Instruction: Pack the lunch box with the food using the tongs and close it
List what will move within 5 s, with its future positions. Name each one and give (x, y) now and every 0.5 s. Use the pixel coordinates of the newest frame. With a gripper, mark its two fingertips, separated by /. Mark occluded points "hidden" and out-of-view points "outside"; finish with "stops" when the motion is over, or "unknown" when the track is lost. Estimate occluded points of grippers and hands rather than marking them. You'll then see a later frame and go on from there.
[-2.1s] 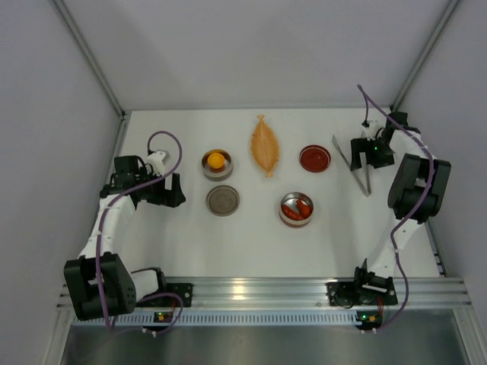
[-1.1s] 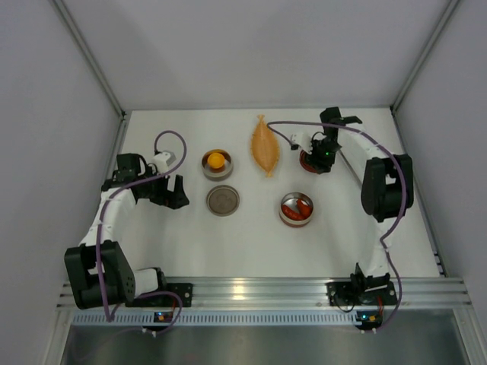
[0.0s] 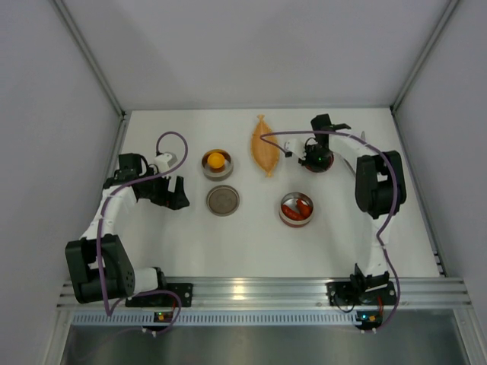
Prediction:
red round lid: (318, 159) (316, 160) (303, 154) (285, 155) (264, 180) (257, 186) (256, 184) (249, 193) (249, 199) (251, 198) (254, 191)
robot's left gripper: (170, 196)/(189, 203) (169, 196)/(188, 203) (179, 189)/(195, 200) (204, 166)/(213, 192) (232, 158)/(227, 190) (231, 153)/(230, 184) (229, 147)/(228, 180) (244, 170)/(236, 197) (242, 185)/(237, 197) (240, 192)/(237, 199) (242, 192)/(241, 198)
robot's right gripper: (314, 172)/(314, 172) (314, 178)/(314, 177) (307, 151)/(307, 151) (286, 167)/(286, 167) (267, 192)/(267, 192) (264, 200)/(264, 200) (265, 200)/(264, 199) (259, 208)/(258, 208) (258, 210)/(258, 209) (261, 206)/(260, 204) (300, 178)/(305, 147)

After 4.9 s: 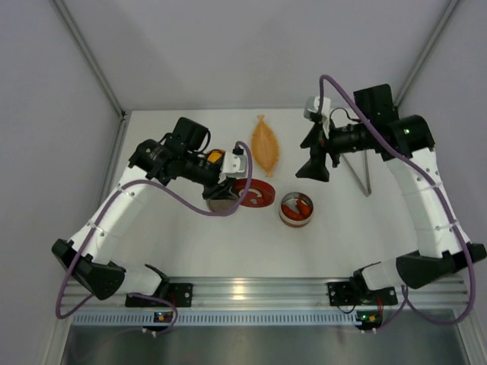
red round lid: (253, 192) (258, 189) (263, 186) (264, 186) (263, 186) (263, 187) (263, 188) (263, 189) (263, 188) (269, 187) (272, 189)
robot's left gripper: (241, 193)/(240, 199) (243, 193)/(245, 197) (253, 194)/(255, 197) (254, 194)/(256, 197) (253, 193)/(255, 196) (252, 198)/(254, 202) (251, 199)/(253, 202) (248, 200)/(250, 204) (249, 192)/(251, 196) (258, 192)/(260, 196) (260, 197)/(261, 200)
robot's right gripper: (296, 175)/(300, 148) (297, 223)/(292, 184) (272, 223)/(266, 187) (265, 216)/(261, 181) (263, 214)/(259, 180) (265, 212)/(261, 179) (265, 214)/(260, 182) (263, 214)/(260, 196) (271, 222)/(266, 199) (280, 223)/(273, 196) (273, 213)/(268, 194)

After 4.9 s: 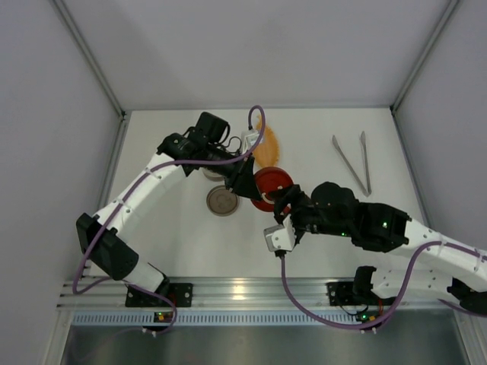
red round lid: (272, 189) (271, 191) (270, 191) (270, 195) (288, 199) (299, 205) (303, 203) (300, 204) (298, 206) stops
robot's left gripper: (260, 196)/(262, 198) (259, 198)/(261, 201) (259, 198)/(261, 200) (258, 197)/(260, 203) (223, 169)/(231, 176) (210, 176)/(215, 181) (210, 184)/(214, 190) (210, 186)/(214, 192) stops
robot's right gripper: (274, 215)/(268, 194) (271, 204)/(269, 195) (270, 196)/(269, 190) (269, 199)/(269, 198) (291, 200)/(291, 199) (305, 207)/(305, 207) (305, 201)/(304, 201) (300, 200)/(300, 199) (297, 203)/(297, 202) stops

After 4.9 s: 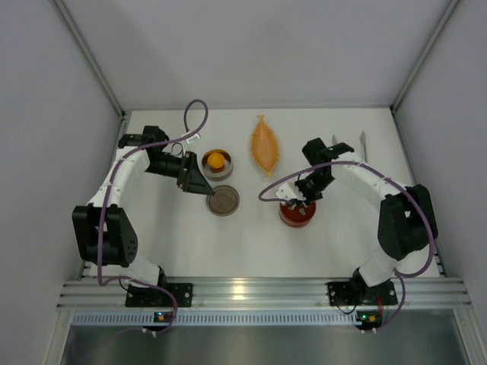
red round lid: (298, 208) (297, 209) (294, 212) (288, 215) (278, 226) stops
red steel container with sausages: (296, 210) (297, 211) (294, 215) (288, 218) (278, 229) stops
taupe round lid: (223, 200) (223, 200) (223, 200) (223, 200) (223, 200) (223, 200) (223, 200) (223, 200) (223, 200) (230, 203) (234, 203)
robot's left gripper: (211, 188)/(215, 192) (211, 188)/(215, 192) (208, 181)/(215, 187) (204, 173)/(215, 178) (203, 176)/(215, 180) (202, 179)/(214, 184) (195, 185)/(210, 192) (214, 201)/(220, 219) (226, 207)/(226, 217) (229, 215)/(229, 223) (233, 220)/(233, 220)
robot's right gripper: (297, 206)/(297, 205) (296, 207)/(296, 206) (294, 210)/(294, 209) (291, 212)/(291, 212) (277, 225)/(277, 224) (275, 229)/(280, 224) (278, 218)/(293, 198) (298, 198)/(314, 176) (318, 187)/(337, 172) (317, 188)/(334, 172) (315, 188)/(332, 173)

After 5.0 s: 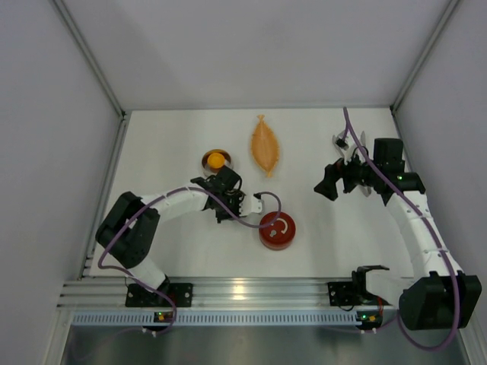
taupe round lid: (233, 204) (245, 195) (241, 181) (238, 176) (239, 178) (241, 181) (241, 182) (254, 170) (262, 171) (262, 176) (261, 176)
robot's left gripper: (233, 219)/(233, 219) (246, 207)/(246, 207) (239, 183)/(239, 183) (237, 184)/(237, 184) (238, 186)/(238, 186) (240, 190)/(240, 190) (240, 190)/(240, 192) (206, 155)/(219, 176) (239, 173)/(244, 200) (261, 178)/(262, 194) (262, 182)/(263, 193)
robot's right gripper: (315, 188)/(332, 173) (311, 186)/(326, 173) (296, 180)/(304, 169) (261, 185)/(261, 180) (252, 180)/(249, 178) (247, 183)/(245, 181) (244, 184)/(244, 184) (260, 164)/(261, 165) (265, 169)/(265, 170) (264, 181)/(264, 181) (263, 180)/(263, 180)

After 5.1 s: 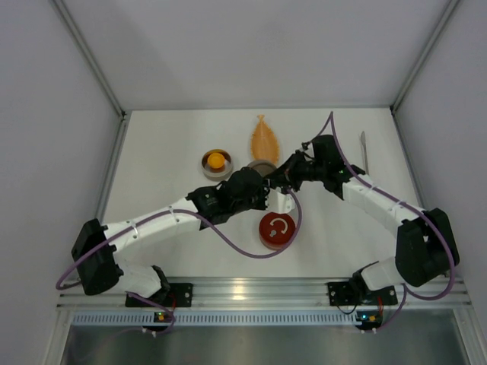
taupe round lid: (261, 176) (258, 178) (253, 182) (213, 159) (216, 158) (217, 158) (218, 163) (213, 162) (217, 163) (219, 164) (221, 166)
robot's left gripper: (261, 183)/(262, 192) (262, 183)/(262, 185) (251, 186)/(251, 188) (199, 148)/(200, 149) (213, 155)/(214, 155) (215, 156)/(216, 157) (217, 161)/(219, 161) (209, 157)/(210, 157) (211, 161)/(212, 161) (214, 161)/(216, 161) (219, 163)/(220, 163)
robot's right gripper: (263, 179)/(264, 180) (263, 179)/(264, 180) (260, 168)/(271, 187) (297, 130)/(306, 143) (309, 132)/(318, 147) (308, 136)/(316, 151) stops

